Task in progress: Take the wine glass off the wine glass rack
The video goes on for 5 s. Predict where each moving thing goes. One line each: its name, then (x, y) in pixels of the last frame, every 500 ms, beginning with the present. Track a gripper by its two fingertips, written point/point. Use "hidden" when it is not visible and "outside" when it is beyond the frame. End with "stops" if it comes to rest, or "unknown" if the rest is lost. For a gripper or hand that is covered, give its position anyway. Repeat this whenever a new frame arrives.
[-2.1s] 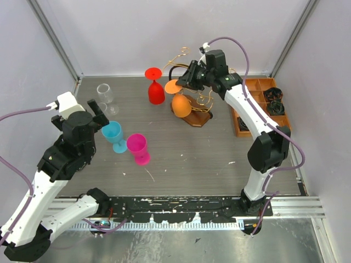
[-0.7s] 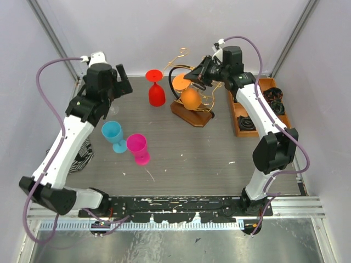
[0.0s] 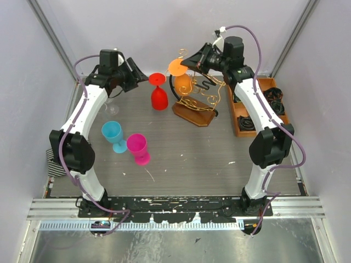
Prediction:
orange wine glass: (181, 79) (190, 68) (206, 52) (217, 49) (217, 53) (221, 51) (224, 56) (237, 87) (238, 126) (234, 138) (230, 141)
red wine glass: (159, 93) (164, 97) (166, 98) (161, 97) (160, 95) (168, 92) (158, 85) (134, 71) (120, 78) (117, 79) (116, 78)
robot's left gripper: (138, 85)/(147, 78) (148, 77)/(154, 70) (154, 85)/(159, 79) (159, 84)/(159, 84) (159, 83)/(159, 83) (166, 80)/(166, 80) (155, 71)/(155, 71) (134, 55)/(134, 55) (138, 78)/(138, 78) stops
robot's right gripper: (183, 63)/(183, 64) (191, 55)/(191, 55) (211, 39)/(211, 39) (223, 36)/(223, 36) (224, 39)/(224, 39) (229, 38)/(229, 38) (231, 38)/(231, 38) (237, 56)/(237, 56) (214, 128)/(214, 128) (212, 147)/(212, 147) (214, 151)/(214, 151)

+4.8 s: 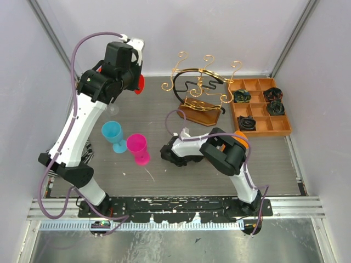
orange wine glass: (231, 142) (227, 139) (223, 142) (218, 144) (215, 145) stops
red wine glass: (116, 78) (117, 78) (119, 78) (120, 82) (119, 82) (119, 80) (131, 84) (138, 93) (143, 100) (148, 110) (151, 115)
robot's left gripper: (136, 80)/(136, 80) (137, 81)/(137, 81) (139, 83)/(139, 83) (140, 84)/(140, 84) (138, 87)/(138, 87) (139, 93)/(139, 93) (147, 103)/(147, 103) (152, 109)/(152, 109) (157, 117)/(157, 117) (161, 125)/(161, 125) (162, 129)/(162, 130)
robot's right gripper: (212, 151)/(212, 151) (213, 151)/(213, 151) (208, 152)/(210, 150) (198, 154)/(202, 150) (183, 147)/(189, 144) (206, 117)/(215, 117) (220, 112)/(229, 112) (225, 110)/(235, 110) (227, 110)/(238, 110) (230, 109)/(241, 110) (231, 108)/(242, 108)

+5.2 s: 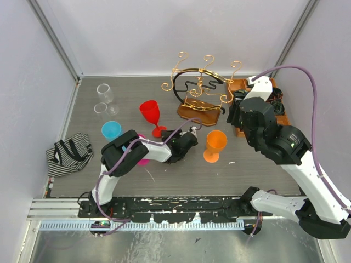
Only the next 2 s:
red wine glass: (152, 116) (155, 120) (160, 123) stops
robot's left gripper: (162, 131)/(163, 132) (163, 132)/(166, 137) (169, 135)/(177, 145) (172, 138)/(182, 147) (142, 95)/(163, 101)
robot's right gripper: (231, 107)/(242, 108) (230, 107)/(241, 108) (229, 107)/(240, 108) (219, 102)/(239, 103) (215, 90)/(236, 94)

